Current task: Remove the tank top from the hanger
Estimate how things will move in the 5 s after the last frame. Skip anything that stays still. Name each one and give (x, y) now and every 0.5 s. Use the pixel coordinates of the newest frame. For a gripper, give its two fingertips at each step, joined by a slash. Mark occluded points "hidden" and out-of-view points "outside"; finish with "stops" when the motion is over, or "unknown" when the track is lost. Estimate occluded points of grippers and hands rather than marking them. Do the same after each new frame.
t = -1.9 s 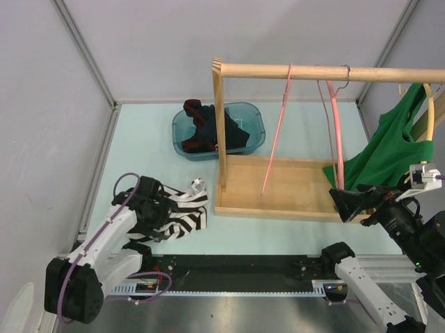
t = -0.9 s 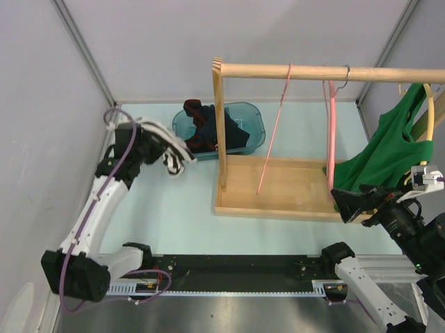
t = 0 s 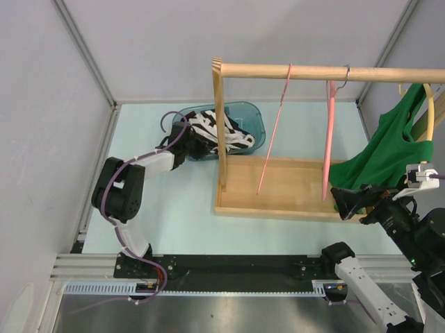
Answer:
green tank top: (385, 154) (385, 154) (384, 155) (381, 159) (380, 159) (377, 157) (372, 154) (364, 153) (356, 160) (355, 163) (353, 158)
yellow hanger: (420, 128) (420, 128) (420, 129) (418, 129) (413, 129) (406, 131) (400, 130) (391, 131) (382, 139) (383, 142) (384, 133)
wooden clothes rack: (309, 149) (309, 149) (309, 149) (309, 149) (309, 149) (309, 149) (309, 149) (309, 150) (310, 152) (311, 155) (312, 158)
thin pink wire hanger: (275, 130) (276, 130) (276, 130) (278, 130) (277, 130) (277, 130) (276, 130) (277, 131) (278, 133) (279, 136) (282, 137)
thick pink hanger: (329, 133) (328, 133) (327, 133) (327, 133) (327, 133) (327, 133) (327, 133) (327, 133) (328, 136) (332, 142) (336, 146)
robot's left gripper: (213, 147)/(213, 147) (211, 142)/(214, 136) (190, 137)/(198, 127) (179, 137)/(187, 136) (208, 157)/(214, 165) (205, 164)/(211, 172) (208, 164)/(214, 172) (208, 168)/(215, 176) (208, 169)/(216, 177) stops
robot's right gripper: (332, 185)/(359, 183) (338, 180)/(365, 177) (356, 155)/(389, 160) (380, 118)/(422, 129) (402, 120)/(444, 134) (399, 122)/(434, 134) (400, 128)/(405, 130) (390, 119)/(395, 121) (382, 132)/(387, 134) (382, 141)/(386, 142) (382, 128)/(387, 129)

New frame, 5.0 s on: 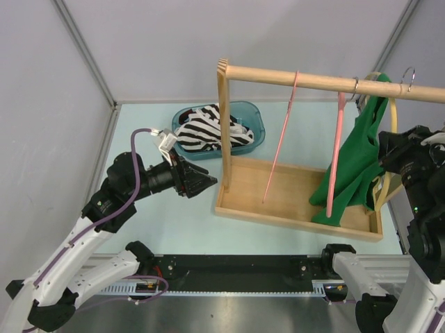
green tank top: (353, 159) (349, 153) (349, 153) (342, 150) (340, 146) (336, 164) (331, 182) (322, 201) (313, 210) (309, 211) (300, 214)
yellow hanger: (385, 133) (384, 126) (378, 124) (370, 117) (365, 116) (360, 140) (355, 167) (333, 201) (314, 228) (306, 238) (304, 245)
wooden clothes rack: (312, 158) (312, 159) (312, 158) (314, 157) (321, 155) stops
thin pink wire hanger: (282, 137) (282, 138) (280, 137) (282, 137) (292, 140) (294, 140) (295, 141) (293, 140) (291, 140) (288, 139) (286, 138)
thick pink hanger: (336, 146) (333, 146) (334, 145) (336, 144) (344, 135) (345, 136) (345, 137) (343, 138) (336, 138) stops
robot's left gripper: (208, 171)/(217, 179) (214, 176)/(222, 182) (214, 175)/(222, 182) (213, 176)/(221, 183) (212, 177)/(220, 184) (213, 178)/(221, 185) (213, 179)/(221, 186) (215, 183)/(223, 190) (232, 203)/(239, 209) (241, 202)/(247, 207) (226, 194)/(231, 201)
robot's right gripper: (382, 129)/(387, 131) (383, 125)/(387, 126) (377, 116)/(381, 118) (368, 104)/(372, 105) (363, 101)/(367, 102) (363, 123)/(367, 124) (353, 158)/(357, 160) (326, 200)/(329, 201) (305, 224)/(306, 225) (298, 237)/(300, 237) (297, 254)/(298, 253)

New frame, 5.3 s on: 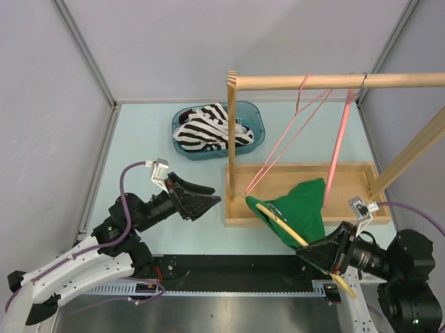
green tank top: (296, 214) (293, 214) (295, 204) (296, 207) (296, 211) (296, 211) (291, 211) (283, 211) (279, 214) (277, 217) (285, 224)
yellow hanger: (302, 243) (300, 226) (296, 208) (302, 215) (307, 223) (309, 228) (307, 234) (302, 239) (295, 227) (290, 216) (290, 216)
thin pink wire hanger: (289, 137) (285, 138) (295, 135) (300, 137) (305, 139) stops
robot's left gripper: (215, 189)/(220, 197) (211, 185)/(219, 193) (217, 190)/(225, 199) (223, 194)/(231, 204) (239, 202)/(247, 211) (249, 198)/(258, 204) (253, 199)/(253, 199) (227, 183)/(227, 183) (230, 190)/(230, 190) (225, 191)/(230, 194) (205, 184)/(215, 199)
robot's right gripper: (297, 249)/(298, 247) (294, 228)/(294, 227) (293, 212)/(294, 211) (295, 221)/(296, 220) (299, 226)/(300, 225) (300, 232)/(301, 230) (301, 237)/(302, 235) (308, 254)/(308, 252) (312, 252)/(311, 249) (305, 229)/(305, 227) (303, 233)/(303, 231)

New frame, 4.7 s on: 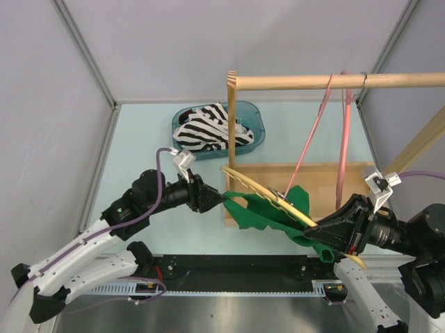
green tank top: (277, 217) (289, 227) (294, 232) (294, 240) (293, 243) (291, 240) (287, 237) (288, 235) (290, 235) (292, 234) (294, 235)
yellow hanger: (289, 213) (290, 218) (292, 225) (283, 235) (273, 236) (265, 234) (247, 229) (250, 225) (252, 224) (254, 223) (248, 225)
robot's left gripper: (217, 190)/(225, 196) (205, 178)/(213, 196) (240, 180)/(242, 210) (245, 216)/(245, 219) (239, 220)/(239, 223) (231, 225)/(231, 228) (216, 223)/(216, 225) (224, 220)/(225, 222) (228, 218)/(228, 220) (231, 219)/(231, 221) (226, 220)/(227, 222)
robot's right gripper: (304, 229)/(304, 227) (303, 234)/(303, 232) (303, 241)/(302, 238) (303, 244)/(303, 242) (302, 237)/(302, 229) (312, 234)/(321, 217) (318, 233)/(326, 222) (309, 234)/(316, 226) (309, 228)/(317, 224) (310, 227)/(314, 225) (318, 228)/(318, 228)

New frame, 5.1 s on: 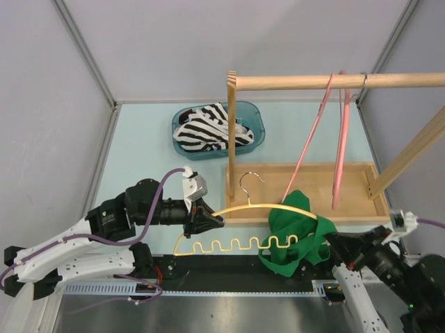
green tank top: (294, 235) (310, 237) (310, 236) (311, 236) (311, 236) (310, 235) (310, 234) (306, 234) (298, 234) (284, 232) (287, 239)
yellow hanger: (247, 225) (232, 218) (209, 183) (222, 138) (233, 132) (257, 134) (257, 129) (249, 130) (263, 138) (260, 134) (263, 131)
thin pink wire hanger: (309, 137) (307, 137) (308, 137) (307, 137) (309, 137) (309, 137) (308, 137) (309, 138) (313, 140) (317, 139) (321, 136)
robot's left gripper: (223, 221)/(224, 223) (203, 219)/(204, 221) (178, 186)/(180, 188) (191, 148)/(193, 150) (202, 141)/(205, 143) (232, 141)/(235, 142) (230, 130)/(233, 132) (234, 137)/(245, 148) (211, 146)/(229, 177) (222, 196)/(224, 233) (265, 213)/(273, 249)
robot's right gripper: (326, 231)/(326, 231) (355, 235)/(355, 235) (362, 233)/(362, 233) (364, 232)/(364, 232) (363, 231)/(363, 231) (362, 230)/(362, 230) (360, 228)/(360, 228) (352, 225)/(352, 225) (327, 230)/(327, 230) (314, 214)/(314, 214) (310, 208)/(310, 208)

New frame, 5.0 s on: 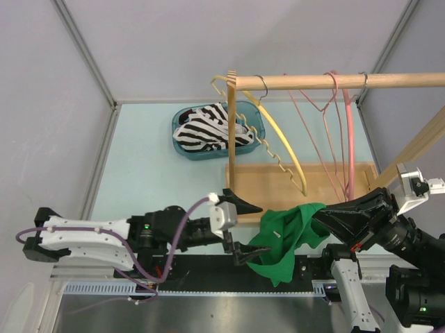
green tank top: (286, 239) (290, 241) (266, 228) (221, 215) (209, 213) (191, 182) (202, 87) (218, 105) (222, 123) (222, 128) (221, 127)
yellow hanger: (263, 130) (265, 136) (254, 127) (249, 123) (248, 129) (251, 136) (265, 136) (267, 136) (257, 136) (245, 133) (243, 135)
thin pink wire hanger: (321, 136) (313, 139) (314, 139) (315, 139) (321, 139) (318, 138) (316, 139) (317, 139) (314, 140) (310, 139) (310, 139)
thick pink hanger: (346, 137) (350, 132) (353, 132) (355, 134) (350, 135) (352, 137) (343, 137) (339, 139) (338, 139) (335, 138) (333, 138)
robot's left gripper: (262, 211)/(270, 247) (293, 227)/(300, 250) (278, 222)/(279, 223) (219, 202)/(220, 202) (202, 204)/(202, 205) (181, 154)/(181, 154) (206, 70)/(206, 70) (225, 82)/(225, 82) (226, 106)/(226, 106) (209, 123)/(222, 121) (191, 118)/(209, 116)
robot's right gripper: (311, 207)/(311, 207) (309, 215)/(309, 215) (310, 235)/(310, 219) (324, 246)/(330, 223) (342, 237)/(349, 220) (345, 236)/(354, 221) (347, 235)/(356, 222) (336, 236)/(347, 228) (337, 236)/(347, 233) (329, 228)/(339, 229) (320, 224)/(331, 226)

